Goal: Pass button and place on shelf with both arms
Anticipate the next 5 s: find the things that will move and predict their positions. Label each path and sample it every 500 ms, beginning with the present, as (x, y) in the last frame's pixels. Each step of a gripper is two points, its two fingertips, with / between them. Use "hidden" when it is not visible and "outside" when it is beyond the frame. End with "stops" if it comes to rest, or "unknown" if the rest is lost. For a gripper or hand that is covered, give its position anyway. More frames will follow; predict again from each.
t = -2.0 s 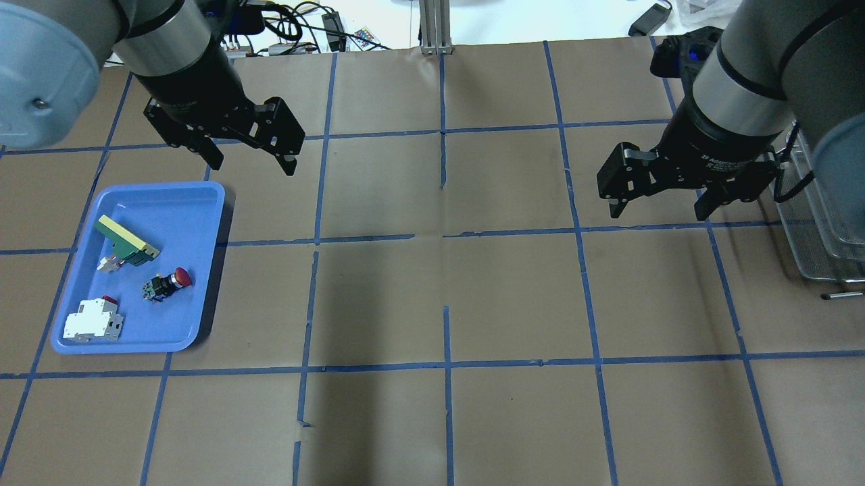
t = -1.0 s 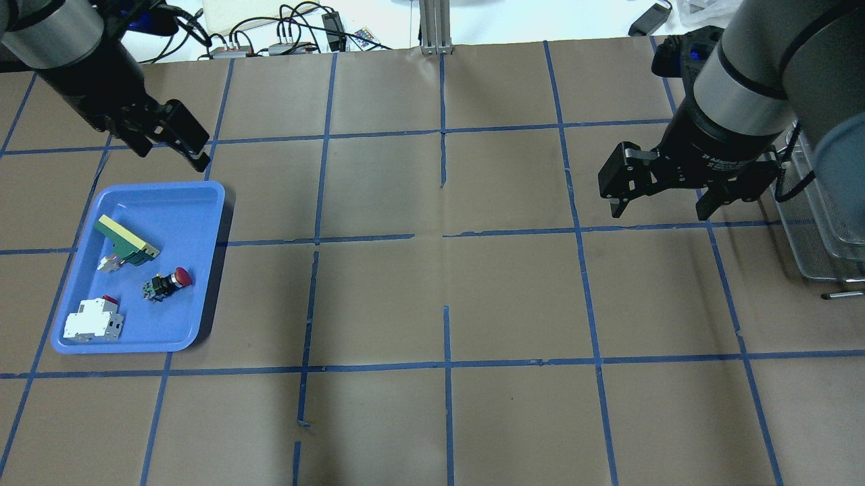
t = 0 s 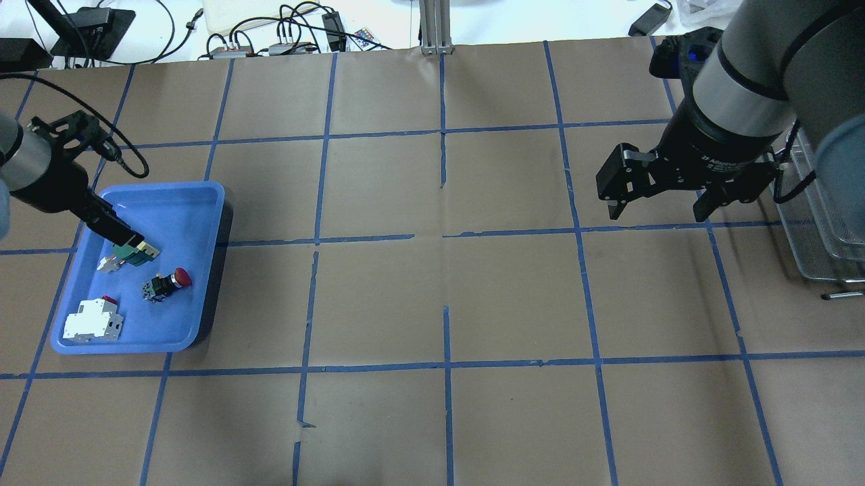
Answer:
red-capped black push button: (166, 285) (166, 285) (166, 285) (168, 281) (184, 264) (241, 226) (360, 183) (443, 201) (507, 208) (530, 196) (530, 190)
robot's left gripper: (119, 231)/(145, 261) (145, 257)/(166, 289) (156, 269)/(173, 299) (157, 279)/(165, 294) (177, 252)/(183, 269) (261, 199)/(263, 217) (357, 176)/(362, 196) (453, 197)/(459, 220) (502, 199)/(508, 224) (511, 187)/(521, 211) (510, 182)/(520, 205)
robot's right gripper: (614, 213)/(692, 213) (617, 206)/(692, 194) (617, 207)/(690, 193) (616, 206)/(689, 192) (585, 189)/(649, 172) (562, 205)/(599, 163) (544, 220)/(573, 178) (565, 208)/(585, 161) (590, 204)/(603, 155) (599, 203)/(610, 155) (584, 206)/(591, 155)

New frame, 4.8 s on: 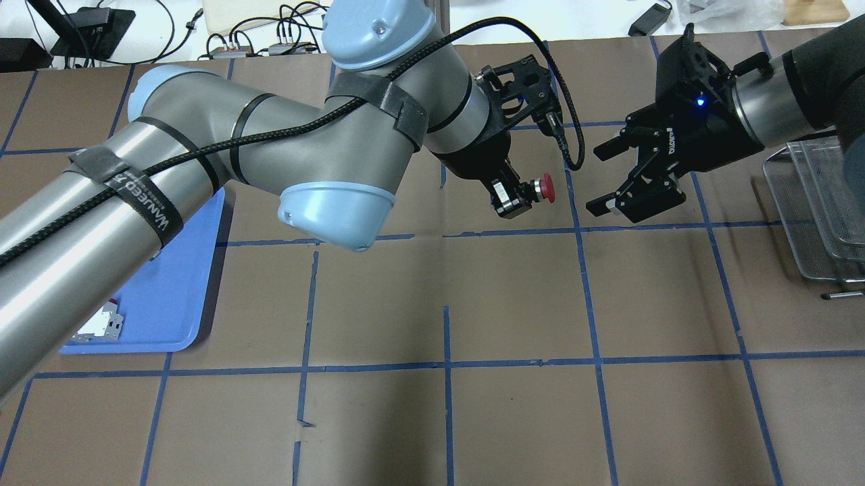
red-capped black push button: (530, 193) (531, 184) (531, 181) (531, 180) (531, 180) (532, 175) (534, 170) (534, 170) (533, 172) (532, 177) (536, 179)
robot's left gripper: (510, 184)/(520, 208) (511, 176)/(522, 199) (511, 175)/(523, 198) (511, 174)/(523, 197) (511, 174)/(522, 197) (511, 168)/(523, 191) (514, 164)/(526, 187) (515, 163)/(526, 186) (513, 166)/(525, 190) stops
robot's right gripper: (589, 207)/(596, 157) (574, 199)/(582, 148) (563, 193)/(571, 144) (555, 197)/(561, 146) (551, 201)/(555, 150) (545, 204)/(549, 154) (543, 203)/(547, 154) (542, 200)/(546, 154) (540, 194)/(544, 154) (538, 187)/(540, 164) (543, 193)/(545, 170)

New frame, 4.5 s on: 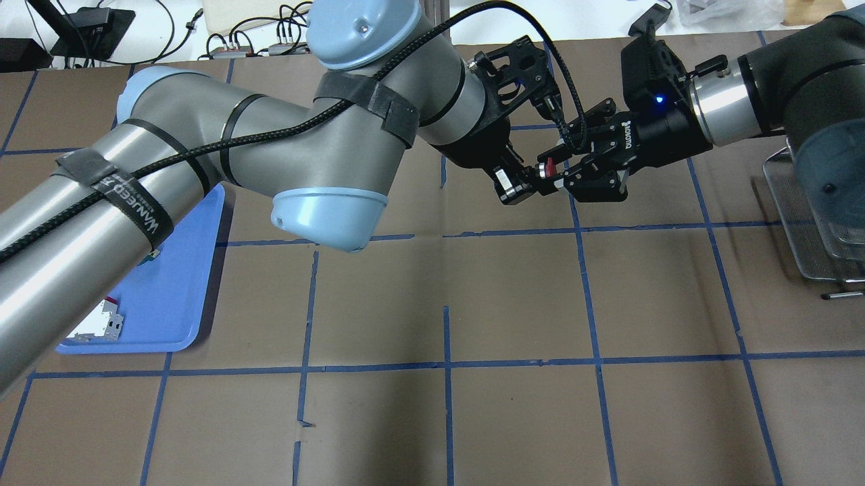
red-capped black push button: (532, 177) (536, 179) (540, 182) (544, 185) (667, 161) (806, 134) (861, 140) (863, 152) (864, 164) (864, 176) (864, 177)
robot's left gripper: (514, 168)/(526, 191) (513, 163)/(528, 193) (494, 140)/(524, 192) (431, 156)/(470, 203) (376, 174)/(423, 212) (329, 198)/(387, 226) (268, 225)/(333, 250) (265, 216)/(333, 226) (256, 206)/(324, 214) stops
robot's right gripper: (538, 188)/(541, 164) (543, 194)/(545, 170) (545, 196)/(546, 173) (570, 190)/(572, 167) (688, 151)/(695, 130) (827, 136)/(838, 117) outside outside outside outside outside

